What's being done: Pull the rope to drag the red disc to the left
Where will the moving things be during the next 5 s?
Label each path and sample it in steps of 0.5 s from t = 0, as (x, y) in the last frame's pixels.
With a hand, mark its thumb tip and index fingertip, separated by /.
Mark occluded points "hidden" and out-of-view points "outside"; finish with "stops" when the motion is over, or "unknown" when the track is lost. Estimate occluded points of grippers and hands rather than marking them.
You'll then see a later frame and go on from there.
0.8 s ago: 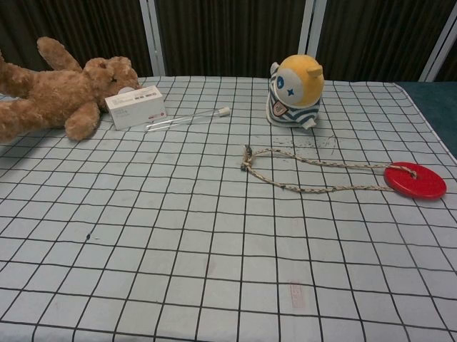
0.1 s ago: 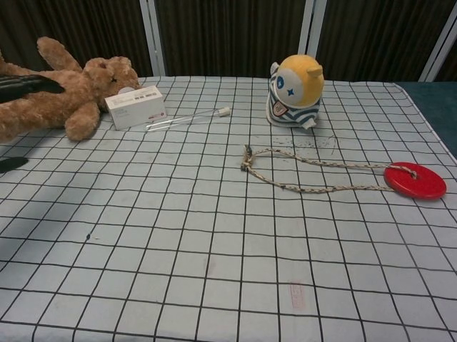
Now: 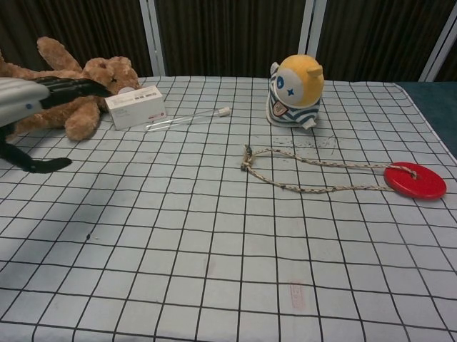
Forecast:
red disc: (415, 180) (415, 180) (415, 180) (415, 180) (415, 180) (415, 180) (415, 180) (414, 180) (385, 179) (302, 175) (118, 178)
beige braided rope: (318, 171) (318, 171) (318, 171) (318, 171) (318, 171) (318, 171) (318, 171) (317, 173) (288, 165) (202, 149) (47, 157)
five-fingered robot hand: (71, 162)/(111, 95) (164, 182)/(207, 130) (228, 191)/(271, 150) (240, 187)/(277, 155) (239, 186)/(267, 166) (240, 183)/(260, 170) (244, 180)/(258, 172) (240, 179)/(247, 175) (209, 162)/(212, 158) (118, 131)/(121, 127) outside

